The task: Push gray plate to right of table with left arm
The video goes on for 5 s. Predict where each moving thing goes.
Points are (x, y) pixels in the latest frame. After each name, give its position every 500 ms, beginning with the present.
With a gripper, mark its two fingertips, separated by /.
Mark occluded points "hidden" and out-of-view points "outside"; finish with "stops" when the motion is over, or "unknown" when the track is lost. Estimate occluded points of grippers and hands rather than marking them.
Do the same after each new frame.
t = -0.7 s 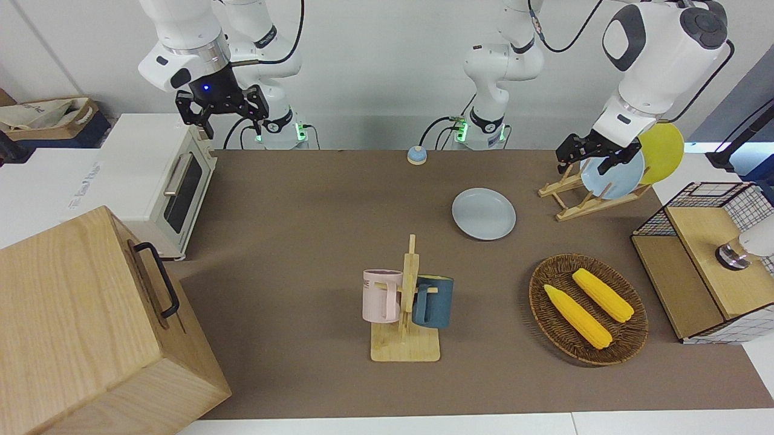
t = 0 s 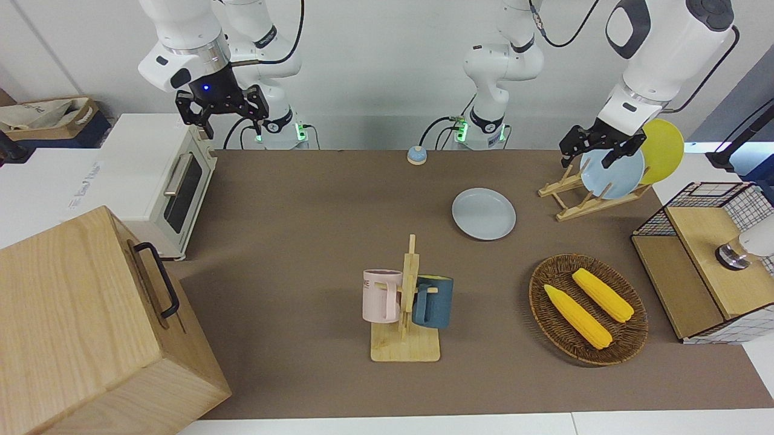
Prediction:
gray plate: (484, 214) (484, 214) (484, 214) (484, 214) (484, 214) (484, 214) (478, 214) (470, 215) (462, 215) (377, 220) (345, 221)
right gripper: (564, 167)/(606, 167) (558, 165)/(599, 166) (530, 182)/(568, 182) (512, 198)/(545, 198) (502, 208)/(532, 208) (500, 212)/(528, 212) (496, 213)/(517, 213) (492, 214)/(504, 214) (487, 215)/(491, 215) (404, 218)/(408, 218) (373, 219)/(376, 219)

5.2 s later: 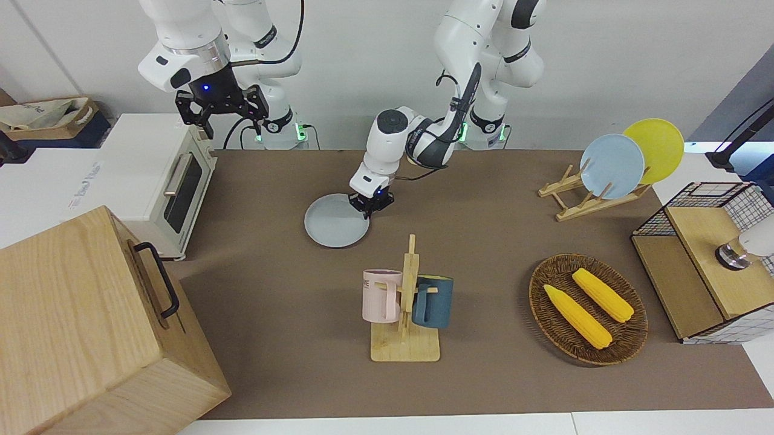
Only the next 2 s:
right gripper: (364, 217)/(368, 217) (360, 220)/(372, 220) (382, 216)/(415, 216) (432, 199)/(467, 200) (483, 181)/(519, 184)

